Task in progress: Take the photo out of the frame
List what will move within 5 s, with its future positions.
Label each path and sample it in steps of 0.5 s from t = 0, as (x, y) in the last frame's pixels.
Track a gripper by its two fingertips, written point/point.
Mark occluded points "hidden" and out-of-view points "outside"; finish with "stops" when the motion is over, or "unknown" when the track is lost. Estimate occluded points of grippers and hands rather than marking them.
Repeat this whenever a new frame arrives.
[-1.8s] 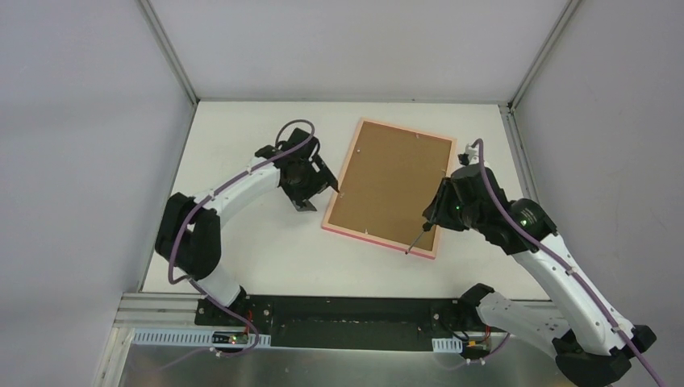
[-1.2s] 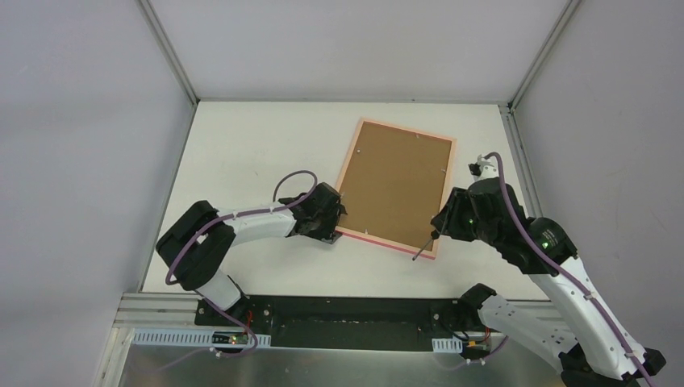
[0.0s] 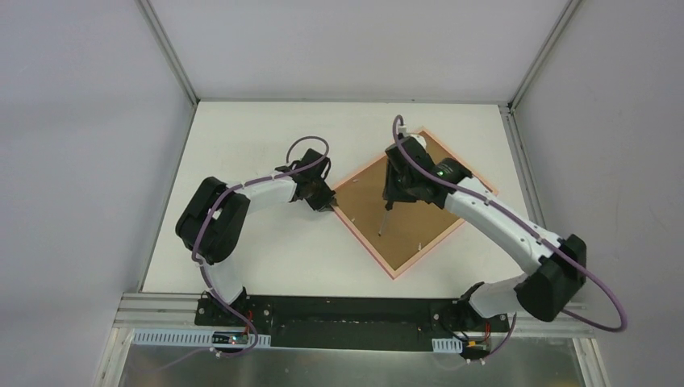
black and yellow screwdriver: (388, 208) (358, 189) (353, 193) (352, 198) (351, 199) (365, 202) (388, 211) (424, 223) (446, 231) (443, 231) (439, 231)
robot's left gripper: (334, 207)/(335, 206) (337, 209)/(339, 208) (337, 210)/(339, 208) (337, 210)/(339, 208) (337, 209)/(339, 208) (338, 210)/(340, 208) (339, 209)/(341, 208) (331, 208)/(349, 198) (353, 236)/(371, 225) (359, 244)/(371, 235) (363, 243)/(366, 240)
robot's right gripper: (386, 194)/(395, 195) (355, 176)/(364, 176) (349, 180)/(358, 179) (348, 186)/(356, 185) (347, 187)/(356, 185) (359, 190)/(368, 188) (368, 190)/(376, 188) (422, 201)/(431, 202) (448, 215)/(458, 217) (442, 218)/(451, 220) (441, 217)/(450, 220)

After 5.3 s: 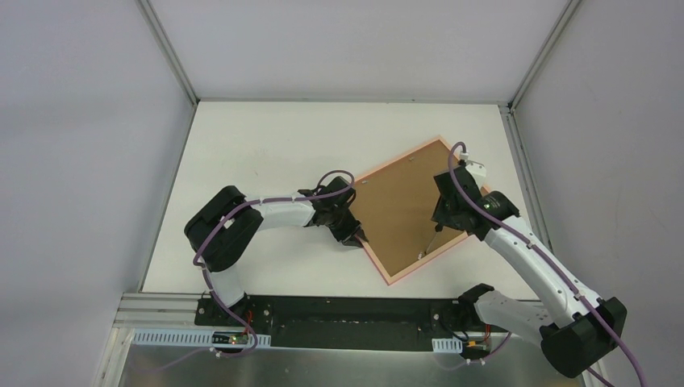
pink picture frame: (415, 205) (415, 205) (415, 205) (406, 202) (397, 201) (394, 205) stops
brown backing board: (415, 205) (415, 205) (415, 205) (406, 202) (397, 201) (394, 205) stops
black and yellow screwdriver: (437, 231) (434, 233) (429, 230) (437, 226) (452, 222) (457, 212) (456, 213) (450, 216) (447, 209) (458, 199) (470, 187)
robot's left gripper: (363, 243)/(366, 240) (363, 243)/(366, 240) (364, 242)/(368, 239) (351, 231)/(356, 230) (327, 222)/(331, 221) (325, 229)/(329, 228) stops
robot's right gripper: (439, 215)/(448, 218) (436, 218)/(445, 221) (429, 219)/(437, 222) (438, 203)/(448, 205) (458, 209)/(467, 212) (463, 197)/(472, 201) (461, 197)/(469, 202) (455, 203)/(463, 207) (448, 197)/(456, 202) (465, 189)/(473, 194) (478, 172)/(486, 177)

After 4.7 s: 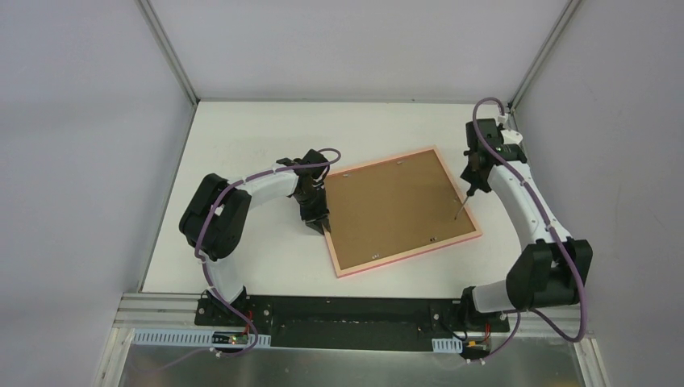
black and yellow screwdriver: (469, 196) (471, 179) (471, 179) (473, 187) (473, 186) (471, 183) (471, 183) (471, 181) (474, 185) (471, 177) (461, 162)
robot's right gripper: (474, 182)/(482, 186) (477, 166)/(485, 170) (477, 166)/(484, 170) (479, 173)/(487, 177) (479, 171)/(486, 175) (477, 165)/(485, 169) (479, 166)/(487, 170) (476, 162)/(484, 165) (482, 166)/(490, 169) (479, 158)/(487, 161) (468, 150)/(476, 154)

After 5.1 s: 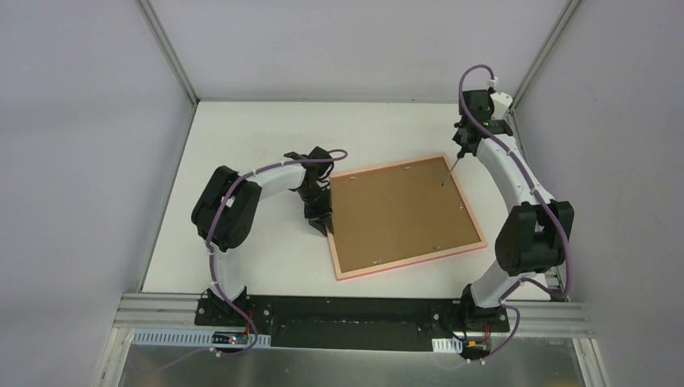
pink picture frame: (399, 214) (409, 212) (416, 212) stops
brown backing board: (399, 214) (409, 212) (416, 212) stops
black and yellow screwdriver: (458, 158) (430, 192) (399, 234) (371, 248) (358, 250) (294, 238) (247, 254) (241, 264) stops
robot's left gripper: (329, 234)/(333, 233) (345, 227)/(349, 226) (338, 214)/(358, 207) (368, 250)/(384, 249) (370, 251)/(373, 251) (294, 238)/(298, 236) (245, 260)/(247, 257) (240, 268)/(244, 261) (237, 272)/(245, 258) (242, 247)/(257, 226) (329, 240)/(350, 230)
robot's right gripper: (467, 140)/(474, 144) (423, 182)/(431, 185) (397, 218)/(404, 222) (369, 228)/(375, 233) (364, 226)/(384, 243) (391, 221)/(419, 238) (401, 237)/(429, 253) (403, 239)/(431, 254) (405, 241)/(435, 255) (406, 244)/(436, 257) (411, 242)/(441, 254)

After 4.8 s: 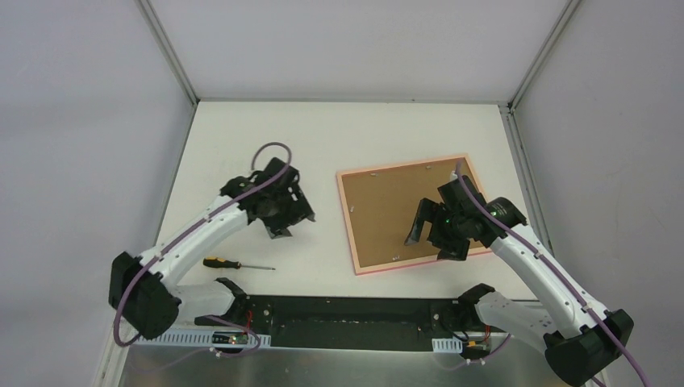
pink picture frame: (416, 212) (416, 212) (418, 212) (420, 208) (419, 199) (423, 196) (424, 193) (426, 190) (434, 184) (445, 180) (453, 179)
brown backing board: (416, 212) (416, 212) (418, 212) (420, 207) (419, 198) (423, 195) (424, 192) (426, 189) (434, 183) (444, 179) (452, 179)
robot's left gripper: (290, 232)/(312, 219) (352, 249)/(369, 242) (359, 252)/(360, 251) (366, 250)/(368, 249) (371, 246)/(372, 244) (377, 243)/(379, 242) (380, 242)/(382, 240) (379, 238)/(381, 237) (341, 229)/(367, 215) (281, 230)/(309, 228) (284, 221)/(314, 224)
robot's right gripper: (407, 243)/(438, 256) (416, 244)/(445, 256) (424, 253)/(448, 266) (437, 232)/(458, 258) (432, 225)/(447, 253) (439, 210)/(444, 235) (441, 207)/(444, 221) (446, 212)/(447, 216) (460, 197)/(462, 202) (481, 179)/(486, 184) (489, 162)/(497, 165)

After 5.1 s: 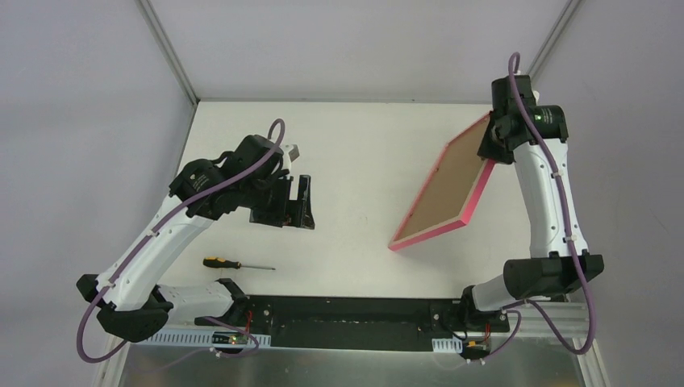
pink picture frame: (454, 179) (441, 166) (431, 170) (441, 173) (452, 176) (453, 180) (451, 186) (449, 191) (450, 192) (429, 185) (410, 179)
brown backing board: (453, 179) hidden hidden hidden hidden hidden hidden (450, 195) stops
sunset landscape photo: hidden hidden (433, 171) (443, 174) (453, 177) (456, 181) (457, 186) (458, 190) stops
robot's left gripper: (283, 222)/(313, 225) (277, 225)/(307, 228) (265, 229)/(296, 232) (254, 237)/(285, 238) (247, 244)/(278, 244) (249, 244)/(279, 243) (254, 242)/(284, 239) (258, 241)/(288, 235) (261, 240)/(290, 231) (266, 237)/(296, 228) (259, 235)/(289, 228)
robot's right gripper: (488, 157)/(496, 160) (444, 135)/(452, 133) (403, 162)/(407, 158) (405, 176)/(409, 173) (411, 182)/(414, 178) (412, 199)/(418, 193) (387, 221)/(411, 205) (394, 221)/(416, 219) (408, 221)/(414, 220) (402, 195)/(408, 194) (341, 193)/(347, 191)

